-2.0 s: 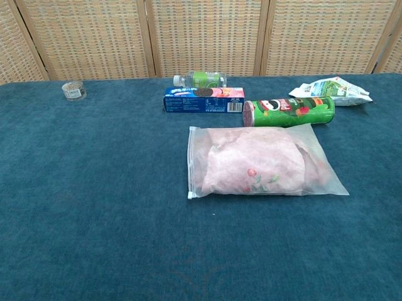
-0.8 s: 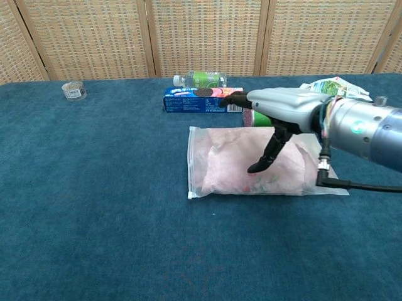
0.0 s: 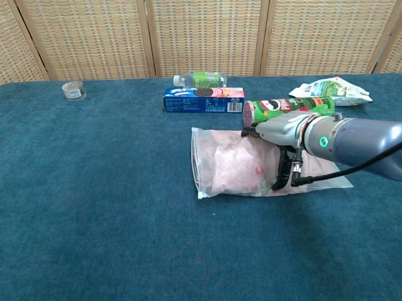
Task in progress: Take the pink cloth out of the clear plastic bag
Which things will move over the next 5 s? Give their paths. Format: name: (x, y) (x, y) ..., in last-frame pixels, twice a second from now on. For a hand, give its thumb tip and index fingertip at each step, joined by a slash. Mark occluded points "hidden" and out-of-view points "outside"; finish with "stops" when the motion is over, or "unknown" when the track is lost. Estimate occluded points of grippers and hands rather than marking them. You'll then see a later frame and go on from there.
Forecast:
pink floral cloth: (263, 162) (258, 159) (195, 125) (171, 122) (171, 120) (171, 117) (182, 116) (194, 127) (201, 123) (207, 120) (205, 121)
clear plastic zip bag: (266, 163) (261, 161) (199, 126) (175, 123) (174, 121) (174, 119) (185, 119) (197, 130) (203, 128) (209, 125) (207, 127)
left robot hand: outside outside (17, 95)/(42, 26) (80, 102)/(104, 57) (101, 114)/(126, 70) (111, 117)/(139, 76) (127, 115)/(151, 88) (147, 117)/(163, 97) (157, 107)/(171, 88) (165, 100)/(178, 82) (162, 104)/(176, 86)
right robot hand: (273, 189)/(242, 136) (261, 169)/(250, 139) (205, 133)/(195, 97) (178, 131)/(170, 95) (176, 128)/(170, 93) (176, 126)/(170, 90) (185, 123)/(178, 88) (227, 108)/(208, 52) (292, 123)/(269, 79) (303, 172)/(288, 162) (272, 192)/(260, 184)

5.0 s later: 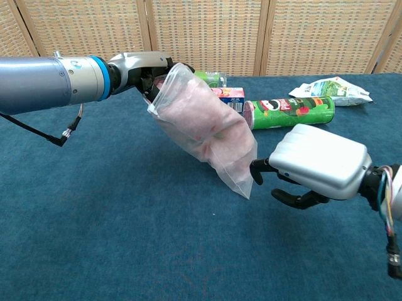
pink floral cloth: (205, 121) (203, 120) (204, 121) (205, 122) (207, 123) (210, 121) (208, 120) (207, 119) (202, 115) (195, 97) (130, 64)
clear plastic zip bag: (207, 127) (205, 125) (206, 126) (207, 128) (211, 128) (218, 125) (215, 126) (214, 124) (217, 127) (223, 116) (269, 104)
left robot hand: (162, 104)/(176, 86) (161, 102)/(174, 83) (161, 103)/(174, 84) (162, 104)/(176, 86) (165, 107)/(178, 88) (168, 105)/(182, 86) (169, 103)/(183, 83) (172, 100)/(185, 80) (173, 104)/(185, 81) (160, 80)/(176, 58) (83, 26)/(96, 6)
right robot hand: (272, 192)/(260, 184) (254, 183)/(247, 176) (238, 183)/(231, 179) (231, 189)/(225, 186) (242, 182)/(237, 180) (256, 177)/(250, 175) (249, 180)/(243, 178) (244, 178)/(237, 176) (245, 179)/(239, 176) (264, 166)/(259, 162) (308, 139)/(303, 133)

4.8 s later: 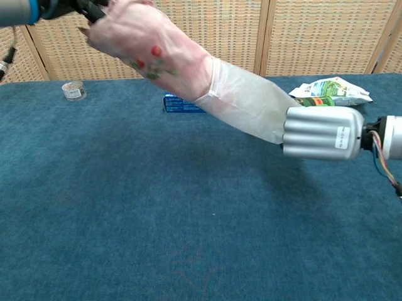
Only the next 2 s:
pink floral cloth: (157, 55) (90, 76) (46, 102) (36, 125) (31, 130)
clear plastic zip bag: (259, 108) (285, 98) (297, 99) (288, 117) (283, 127)
left robot hand: (104, 20)/(117, 4) (50, 35)/(63, 8) (18, 44)/(30, 11) outside outside
right robot hand: (298, 143)/(293, 138) (323, 132)/(318, 127) (358, 130)/(330, 104) (388, 138)/(325, 80) outside

